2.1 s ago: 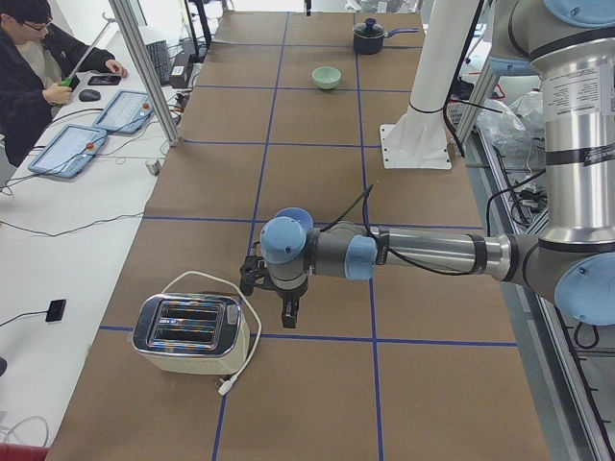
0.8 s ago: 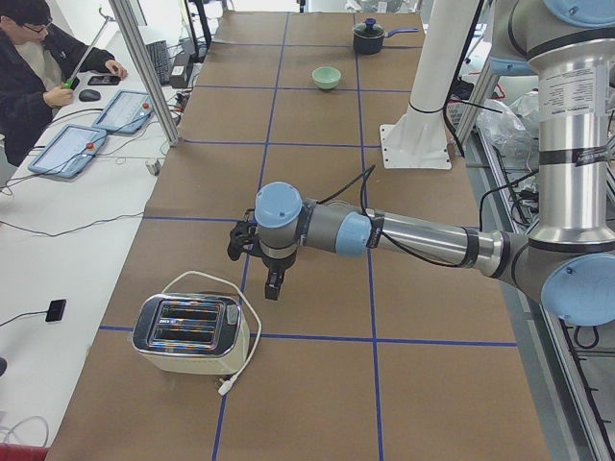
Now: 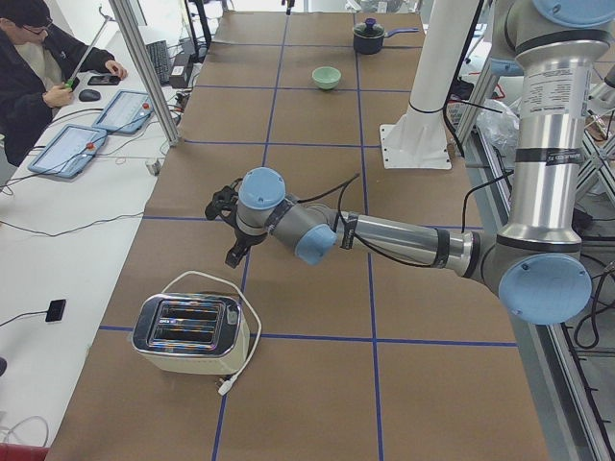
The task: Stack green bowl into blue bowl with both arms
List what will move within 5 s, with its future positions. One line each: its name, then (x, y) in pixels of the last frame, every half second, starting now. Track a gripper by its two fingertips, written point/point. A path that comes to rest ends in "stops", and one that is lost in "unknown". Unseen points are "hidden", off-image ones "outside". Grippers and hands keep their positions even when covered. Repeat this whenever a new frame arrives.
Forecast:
blue bowl: hidden hidden (294, 223) (291, 201) (289, 179) (295, 148) (300, 141) (304, 138) stops
robot's left gripper: (235, 263)/(255, 237) (258, 252)/(269, 228) (279, 248)/(288, 228) (286, 240)/(287, 237) (282, 207)/(282, 206) (293, 159)/(293, 158) (301, 147)/(301, 146) (302, 148)/(302, 147) (295, 148)/(299, 135) (269, 165)/(279, 147) (237, 222)/(255, 202)
robot's right gripper: (286, 16)/(281, 7) (285, 36)/(283, 27) (286, 39)/(283, 30) (286, 39)/(283, 30) (286, 39)/(283, 30) (285, 40)/(283, 30) (285, 40)/(283, 30) (285, 40)/(283, 30) (285, 40)/(283, 30) (294, 44)/(292, 36) (315, 57)/(311, 49)

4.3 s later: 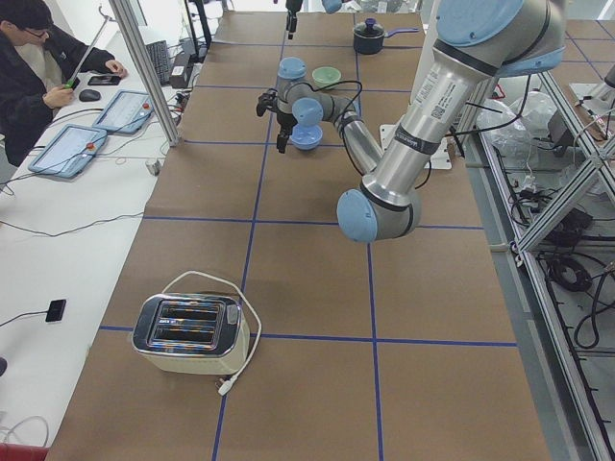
green bowl: (326, 78) (326, 78) (326, 78) (326, 78) (322, 79) (315, 81) (308, 82) (305, 100) (304, 115) (306, 125) (306, 132)
robot's left gripper: (283, 153)/(290, 136) (248, 192)/(263, 174) (239, 274)/(258, 249) (257, 327)/(273, 295) (259, 332)/(275, 299) (260, 333)/(276, 300) (267, 337)/(281, 304) (272, 337)/(282, 303) stops
robot's right gripper: (288, 41)/(286, 32) (307, 51)/(303, 43) (321, 62)/(316, 54) (326, 69)/(320, 60) (323, 76)/(319, 70) (320, 73)/(319, 73) (306, 76)/(306, 76) (302, 96)/(302, 95) (307, 119)/(307, 119) (308, 124)/(308, 123) (308, 125)/(308, 124)

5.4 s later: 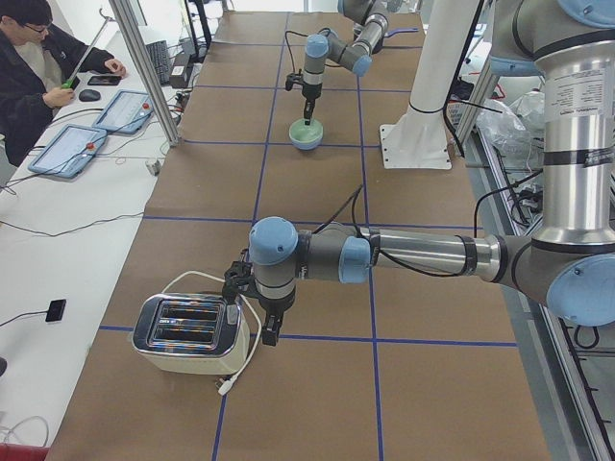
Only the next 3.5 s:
robot's right gripper: (303, 126)/(305, 120) (284, 106)/(288, 96) (264, 63)/(265, 54) (276, 34)/(275, 24) (303, 25)/(303, 15) (309, 20)/(309, 10) stops

